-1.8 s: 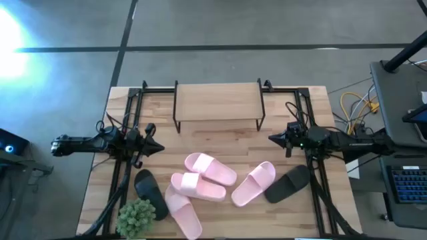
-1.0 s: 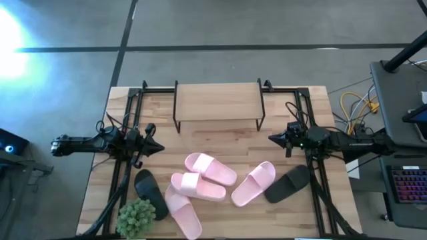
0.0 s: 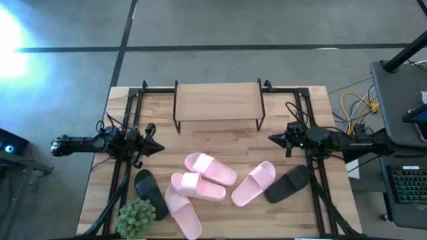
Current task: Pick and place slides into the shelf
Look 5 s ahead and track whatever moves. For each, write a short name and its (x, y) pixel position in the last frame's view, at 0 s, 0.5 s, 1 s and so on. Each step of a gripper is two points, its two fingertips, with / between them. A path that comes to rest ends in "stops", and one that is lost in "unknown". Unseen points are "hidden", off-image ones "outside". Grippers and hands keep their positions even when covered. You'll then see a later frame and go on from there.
robot's left gripper: (164, 149)/(164, 149) (164, 149)/(164, 149) (164, 149)/(164, 149) (164, 149)/(164, 149) (164, 149)/(164, 149) (164, 149)/(164, 149) (161, 145)/(161, 145) (158, 140)/(158, 140) (150, 136)/(150, 136) (144, 131)/(144, 131) (144, 127)/(144, 127)
robot's right gripper: (268, 138)/(268, 138) (268, 138)/(268, 138) (268, 138)/(268, 138) (268, 138)/(268, 138) (271, 126)/(271, 126) (274, 119)/(274, 119) (285, 125)/(285, 125) (255, 132)/(255, 132) (248, 119)/(248, 119) (237, 110)/(237, 110) (239, 135)/(241, 133)

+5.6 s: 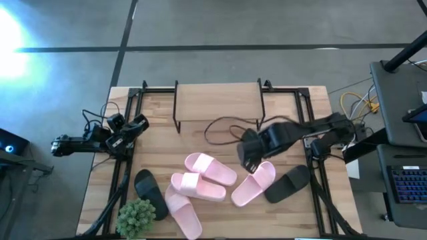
pink slide with smooth strap: (254, 183) (254, 183) (254, 183) (254, 181) (254, 178) (244, 160) (242, 125) (237, 100) (233, 96) stops
robot's left gripper: (144, 127)/(144, 127) (148, 129)/(148, 129) (148, 129)/(148, 129) (148, 127)/(148, 127) (148, 126)/(148, 126) (149, 126)/(149, 126) (149, 126)/(149, 126) (149, 117)/(149, 117) stops
robot's right gripper: (252, 156)/(257, 149) (250, 173)/(255, 166) (254, 186)/(261, 181) (260, 177)/(266, 172) (261, 167)/(261, 167) (251, 148)/(251, 148) (245, 111)/(245, 111) (237, 82)/(237, 82) (232, 85)/(232, 85) (232, 87)/(233, 85) (235, 94)/(237, 87)

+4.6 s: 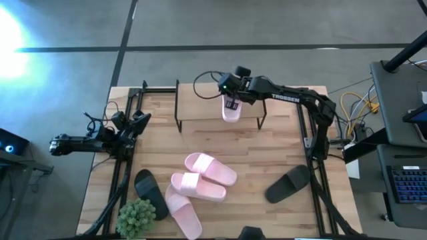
robot's left gripper: (151, 116)/(151, 116) (151, 116)/(151, 116) (152, 117)/(152, 117) (154, 121)/(154, 121) (162, 130)/(162, 130) (171, 140)/(171, 140) (171, 143)/(171, 143) (174, 160)/(174, 160) (175, 179)/(175, 179) (174, 197)/(174, 197) (179, 209)/(180, 214)
robot's right gripper: (232, 88)/(233, 85) (235, 95)/(237, 88) (235, 98)/(238, 91) (230, 135)/(232, 129) (234, 144)/(235, 138) (234, 146)/(236, 141) (235, 147)/(237, 141) (224, 156)/(226, 151) (228, 168)/(229, 162) (236, 156)/(238, 148) (243, 154)/(247, 141)

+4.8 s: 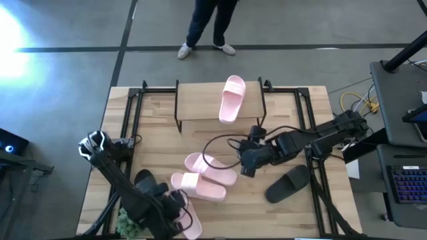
pink slide with smooth strap: (183, 211) (183, 211) (180, 207) (177, 203) (175, 195) (175, 193) (175, 195) (177, 181) (191, 123) (201, 108) (209, 97)
pink slide with ribbed strap: (198, 187) (198, 187) (197, 186) (195, 185) (194, 182) (194, 181) (197, 179) (198, 183) (188, 189) stops
robot's left gripper: (179, 209)/(180, 211) (176, 209)/(179, 214) (176, 206)/(178, 210) (168, 191)/(171, 195) (168, 184)/(171, 188) (170, 184)/(170, 184) (164, 186)/(164, 186) (173, 166)/(173, 166) (186, 111)/(186, 111) (201, 87)/(201, 87) (206, 85)/(206, 85)
robot's right gripper: (239, 156)/(242, 144) (247, 153)/(253, 140) (250, 153)/(256, 140) (250, 154)/(257, 141) (250, 154)/(257, 141) (250, 154)/(257, 142) (251, 152)/(258, 140) (258, 141)/(266, 129) (265, 134)/(274, 123) (267, 126)/(278, 117) (268, 121)/(280, 112)

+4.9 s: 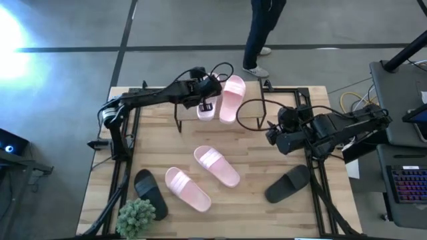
robot's left gripper: (206, 85)/(206, 85) (205, 84)/(206, 87) (203, 88)/(205, 95) (191, 85)/(192, 86) (190, 79)/(190, 79) (193, 84)/(194, 84) (197, 89)/(197, 90) (182, 92)/(182, 92) (176, 134)/(176, 134) (172, 159)/(174, 164) (168, 176)/(171, 180)
robot's right gripper: (268, 122)/(280, 113) (269, 121)/(280, 112) (269, 123)/(280, 115) (258, 92)/(261, 92) (247, 93)/(247, 93) (241, 91)/(241, 91) (242, 90)/(242, 90) (253, 95)/(253, 95) (254, 124)/(254, 124) (243, 149)/(243, 142) (228, 161)/(226, 154)

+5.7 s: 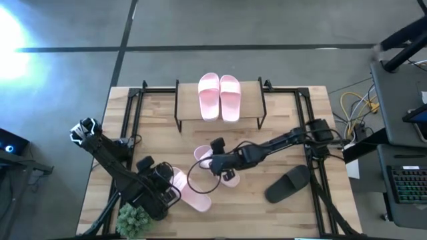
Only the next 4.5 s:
pink slide with ribbed strap: (217, 166) (222, 156) (246, 141) stops
robot's left gripper: (168, 174)/(171, 178) (169, 172)/(172, 176) (169, 166)/(172, 170) (168, 163)/(171, 167) (168, 162)/(171, 166) (168, 162)/(171, 166) (176, 180)/(179, 184) (180, 186)/(183, 189) (183, 186)/(189, 192) (178, 182)/(186, 189)
robot's right gripper: (214, 162)/(212, 155) (219, 145)/(219, 144) (250, 128)/(250, 128) (248, 133)/(248, 133) (249, 130)/(249, 130) (250, 135)/(252, 129) (253, 144)/(256, 138) (262, 153)/(266, 146) (269, 155)/(273, 149) (269, 156)/(273, 150)

